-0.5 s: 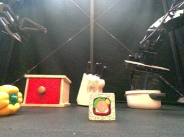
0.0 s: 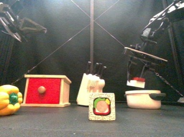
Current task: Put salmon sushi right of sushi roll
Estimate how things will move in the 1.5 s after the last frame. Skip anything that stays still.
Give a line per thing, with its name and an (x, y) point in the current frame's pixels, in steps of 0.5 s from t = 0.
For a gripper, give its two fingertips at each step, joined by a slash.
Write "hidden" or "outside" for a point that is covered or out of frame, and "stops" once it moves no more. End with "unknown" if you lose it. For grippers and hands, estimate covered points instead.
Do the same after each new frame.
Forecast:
red and white salmon sushi: (136, 83) (151, 73) (169, 78) (179, 93)
right gripper: (129, 81)/(141, 81) (140, 73)/(155, 71) (156, 79)/(173, 75) (168, 93)/(183, 89)

